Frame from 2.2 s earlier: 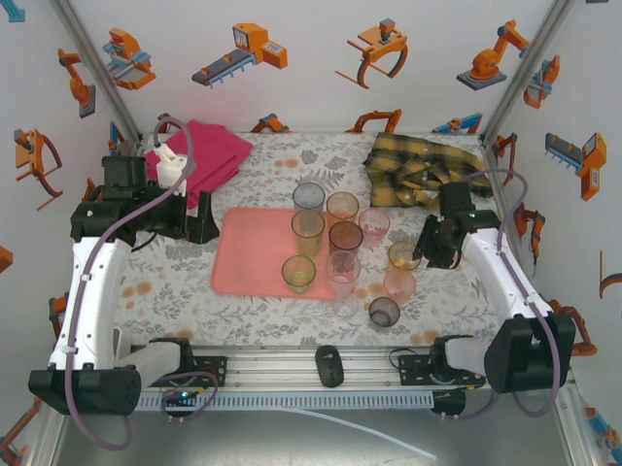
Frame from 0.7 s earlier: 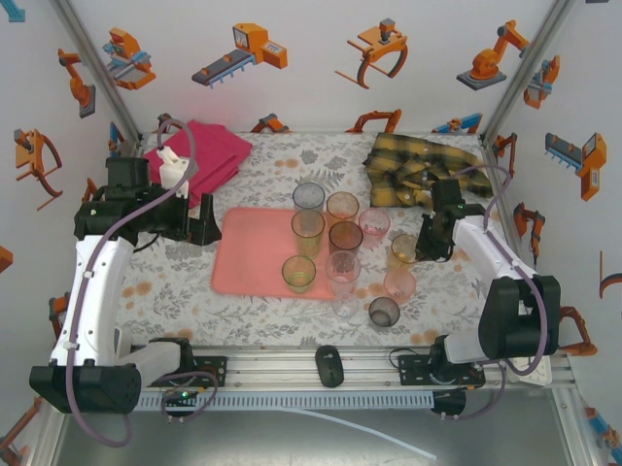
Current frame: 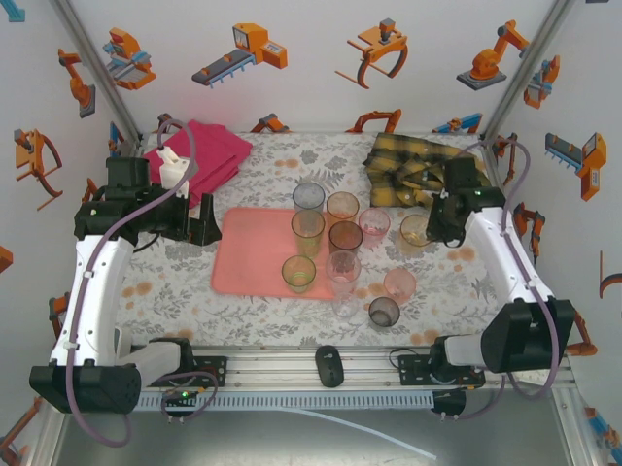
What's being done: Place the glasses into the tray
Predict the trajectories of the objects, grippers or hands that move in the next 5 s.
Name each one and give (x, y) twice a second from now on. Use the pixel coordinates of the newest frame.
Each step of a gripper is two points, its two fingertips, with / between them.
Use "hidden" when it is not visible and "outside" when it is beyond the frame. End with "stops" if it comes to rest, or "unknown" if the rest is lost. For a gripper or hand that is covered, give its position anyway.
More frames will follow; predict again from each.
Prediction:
short amber glass: (414, 235) (421, 218) (399, 193) (338, 176) (286, 209) (261, 239) (255, 251) (252, 256) (252, 259) (255, 264) (258, 268)
robot's left gripper: (188, 209)/(220, 218) (188, 209)/(220, 217) (187, 209)/(220, 217) (180, 208)/(214, 214) (162, 206)/(198, 206) (151, 203)/(188, 201) (149, 209)/(186, 206) (148, 211)/(185, 208) stops
robot's right gripper: (436, 223)/(438, 224) (445, 206)/(447, 207) (426, 176)/(429, 177) (351, 149)/(353, 149) (287, 190)/(289, 188) (266, 217)/(268, 215) (262, 227)/(264, 225) (258, 232)/(260, 230) (258, 237)/(260, 235) (259, 239)/(261, 238) (262, 244)/(264, 243)

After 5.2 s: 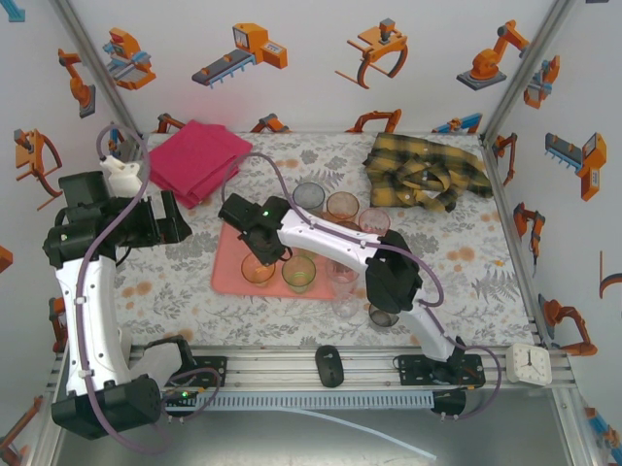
robot's left gripper: (146, 217)/(183, 213) (146, 217)/(184, 213) (147, 217)/(184, 213) (148, 217)/(184, 213) (150, 216)/(186, 212) (158, 197)/(192, 198) (179, 186)/(210, 190) stops
robot's right gripper: (264, 247)/(266, 246) (265, 251)/(268, 249) (264, 254)/(273, 248) (262, 246)/(273, 240) (277, 239)/(287, 233) (340, 212)/(353, 209) (370, 194)/(382, 195) (360, 185)/(371, 186) (355, 184)/(366, 184) (356, 186)/(362, 186) (357, 185)/(360, 185)

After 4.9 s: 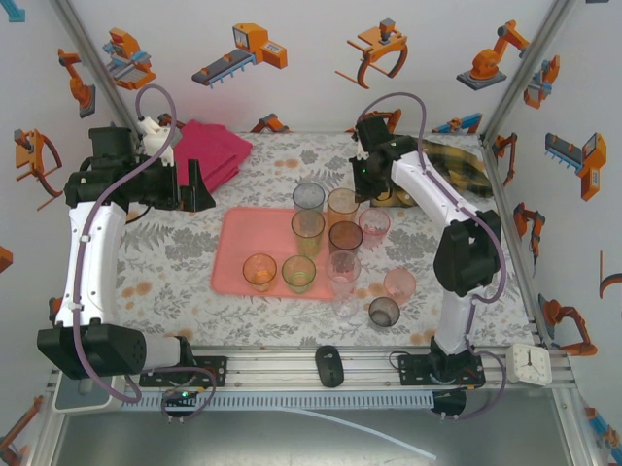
robot's left gripper: (180, 183)/(212, 185) (180, 182)/(211, 185) (180, 183)/(212, 185) (180, 183)/(212, 185) (180, 183)/(212, 185) (186, 176)/(217, 182) (187, 186)/(219, 195) (190, 193)/(221, 202) (190, 195)/(221, 204) stops
robot's right gripper: (357, 186)/(361, 185) (358, 183)/(360, 183) (356, 180)/(359, 180) (353, 181)/(362, 180) (352, 179)/(364, 179) (369, 174)/(382, 174) (409, 230)/(423, 233) (417, 270)/(431, 274) (413, 270)/(426, 274) stops

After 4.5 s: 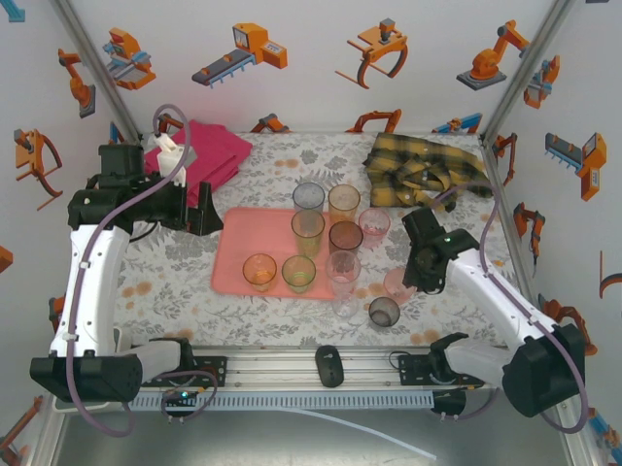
short salmon glass: (399, 286) (399, 282) (401, 280) (406, 268) (410, 250) (391, 214) (355, 178) (288, 191) (260, 213) (258, 224) (260, 232)
robot's left gripper: (190, 198)/(222, 207) (191, 200)/(222, 209) (190, 200)/(222, 209) (190, 202)/(222, 211) (189, 203)/(221, 212) (188, 204)/(220, 213) (188, 207)/(220, 215) (186, 206)/(218, 215) (182, 207)/(214, 214) stops
robot's right gripper: (414, 271)/(424, 274) (419, 271)/(421, 271) (422, 267)/(422, 267) (428, 252)/(428, 252) (434, 233)/(434, 233) (431, 208)/(431, 208) (372, 156)/(372, 156) (289, 171)/(289, 171) (267, 192)/(267, 192) (267, 201)/(267, 201) (268, 210)/(268, 210)

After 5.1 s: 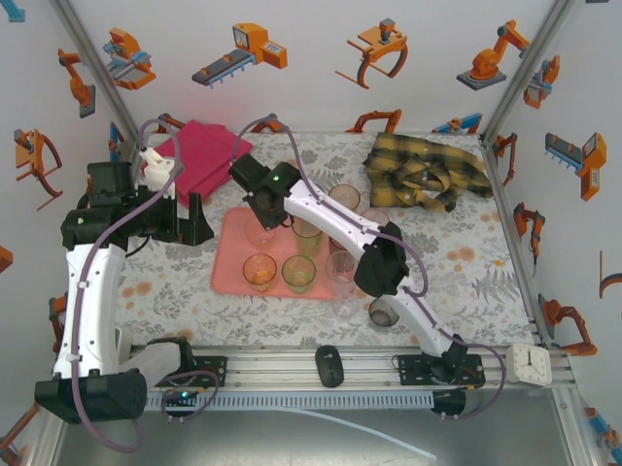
robot's right gripper: (268, 211)/(268, 211) (271, 214)/(272, 214) (269, 218)/(275, 216) (264, 212)/(274, 207) (261, 206)/(272, 201) (296, 151)/(312, 145) (406, 188)/(422, 190) (393, 200)/(407, 203) (387, 210)/(399, 212) (390, 211)/(398, 212) (394, 211)/(395, 211)

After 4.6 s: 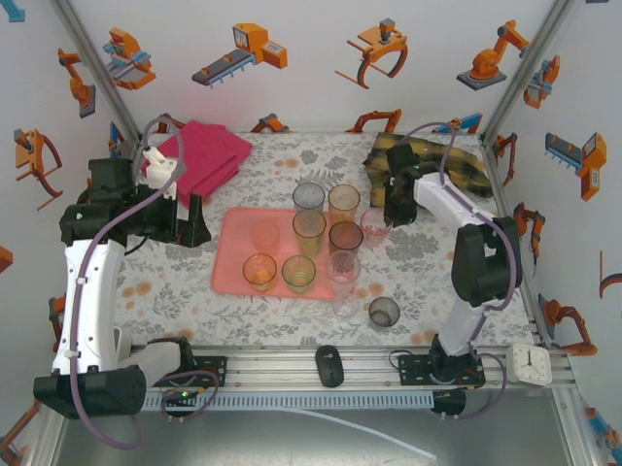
clear pink glass: (375, 225) (378, 223) (381, 221) (392, 212) (401, 196) (368, 187) (324, 180) (290, 185) (256, 206) (228, 226) (224, 242)
robot's left gripper: (176, 211)/(209, 218) (175, 211)/(209, 218) (175, 211)/(209, 218) (175, 210)/(209, 217) (175, 209)/(209, 217) (174, 210)/(207, 214) (166, 209)/(200, 212) (167, 212)/(201, 214) (154, 188)/(191, 191) (126, 200)/(168, 196) (113, 205)/(156, 197)
robot's right gripper: (391, 211)/(397, 212) (394, 211)/(395, 211) (400, 207)/(400, 207) (415, 195)/(415, 195) (427, 179)/(427, 179) (403, 155)/(403, 155) (348, 140)/(348, 140) (288, 160)/(288, 160) (261, 167)/(261, 167) (236, 206)/(236, 206) (231, 220)/(231, 220)

